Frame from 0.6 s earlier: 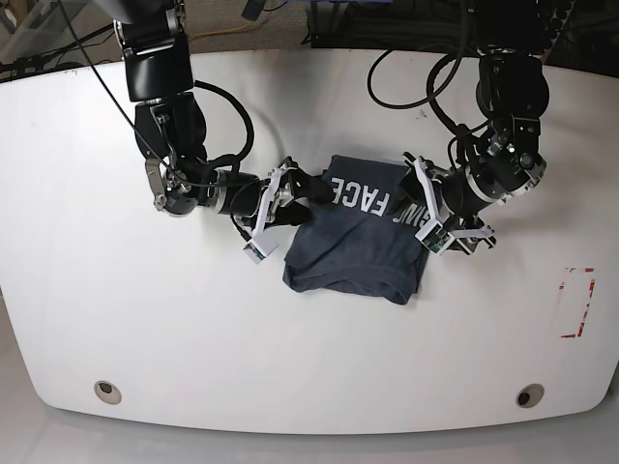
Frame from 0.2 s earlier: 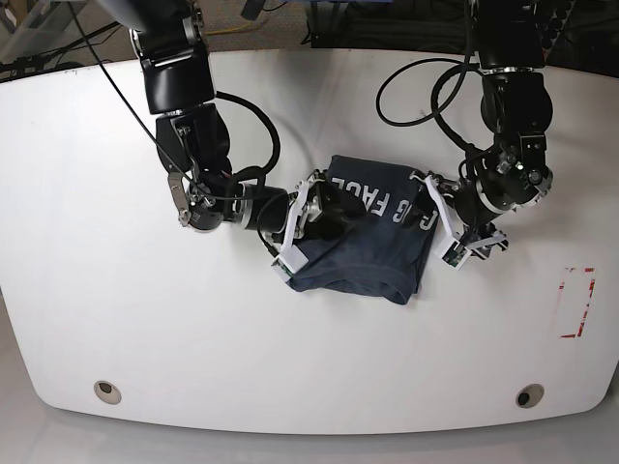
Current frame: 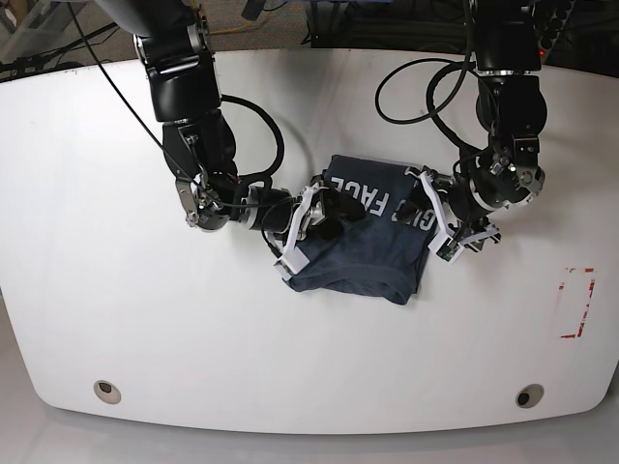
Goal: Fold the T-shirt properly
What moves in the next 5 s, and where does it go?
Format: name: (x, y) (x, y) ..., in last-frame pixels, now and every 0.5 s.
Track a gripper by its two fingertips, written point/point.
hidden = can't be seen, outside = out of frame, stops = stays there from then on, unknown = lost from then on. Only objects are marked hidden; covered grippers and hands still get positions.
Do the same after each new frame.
navy T-shirt with white lettering: (361, 228) (362, 225) (363, 222) (363, 222) (363, 222) (418, 233) (550, 222) (601, 165) stops
robot's left gripper: (431, 249)/(402, 228) (425, 222)/(399, 202) (448, 232)/(421, 209) (415, 279)/(373, 251) (385, 261)/(336, 239) (424, 252)/(380, 229) (561, 233)/(523, 212) (610, 189)/(576, 165) (592, 251)/(551, 230) (523, 235)/(476, 221) (491, 121)/(441, 109)
robot's right gripper: (360, 222)/(341, 234) (330, 208)/(310, 220) (314, 211)/(294, 226) (271, 243)/(247, 258) (241, 242)/(217, 255) (249, 240)/(226, 253) (252, 233)/(229, 246) (254, 214)/(231, 226) (232, 238)/(204, 249) (188, 197)/(159, 203) (189, 118)/(160, 124)

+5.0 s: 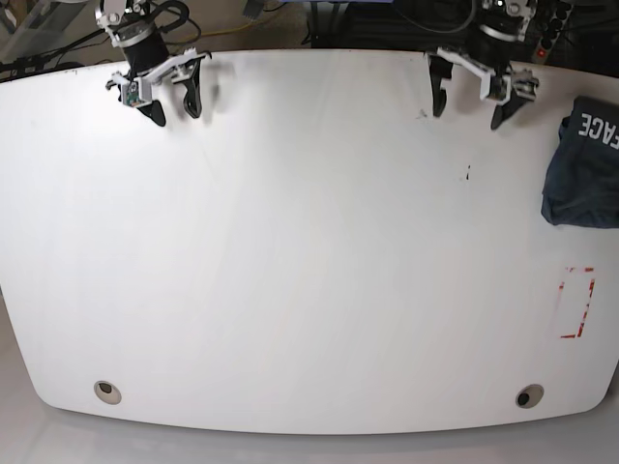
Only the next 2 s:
robot's left gripper: (491, 121)/(441, 109) (492, 24)/(439, 17) outside outside (454, 13)/(415, 11)
robot's right gripper: (189, 118)/(160, 124) (188, 22)/(160, 26) outside outside (230, 19)/(209, 15)

